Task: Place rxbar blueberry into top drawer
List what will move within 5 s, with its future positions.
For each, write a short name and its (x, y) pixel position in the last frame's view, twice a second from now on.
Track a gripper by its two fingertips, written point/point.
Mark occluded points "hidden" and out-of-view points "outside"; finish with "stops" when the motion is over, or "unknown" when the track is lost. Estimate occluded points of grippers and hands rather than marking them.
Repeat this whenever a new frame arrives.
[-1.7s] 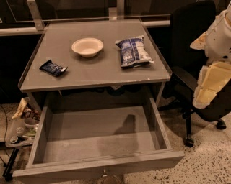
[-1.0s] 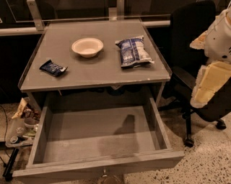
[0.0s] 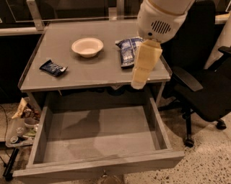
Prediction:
robot gripper: (136, 87)/(139, 33) (120, 78)/(125, 27) (104, 68)/(111, 22) (90, 62)/(98, 19) (78, 60)/(87, 19) (65, 60)/(76, 21) (58, 64)/(70, 28) (52, 70)/(66, 35) (43, 77)/(59, 43) (40, 81)/(57, 48) (43, 81)/(60, 50)

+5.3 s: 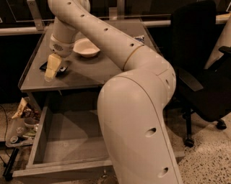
dark blue rxbar blueberry: (53, 68) (53, 68) (53, 68) (54, 66) (54, 65) (54, 65) (54, 65) (57, 66) (62, 68) (69, 72) (77, 78)
robot gripper: (48, 80)/(65, 51) (52, 81)/(67, 54) (53, 79)/(65, 57) (58, 73)/(62, 62) (60, 70)/(61, 64) (60, 70)/(61, 64) (60, 70)/(62, 64) (63, 69)/(65, 63) (69, 71)/(71, 65) (77, 76)/(79, 70) (86, 86)/(88, 79)

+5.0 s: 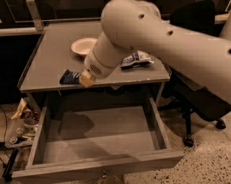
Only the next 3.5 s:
dark blue rxbar blueberry: (77, 78) (82, 91) (87, 105) (89, 118) (88, 126) (88, 127) (87, 128) (85, 130)
robot gripper: (86, 86)/(88, 79) (92, 98)/(93, 92) (97, 113)/(99, 106) (98, 127)/(100, 120) (97, 133)/(99, 127) (96, 134)/(98, 128) (95, 135)/(97, 129) (92, 136)/(98, 127)

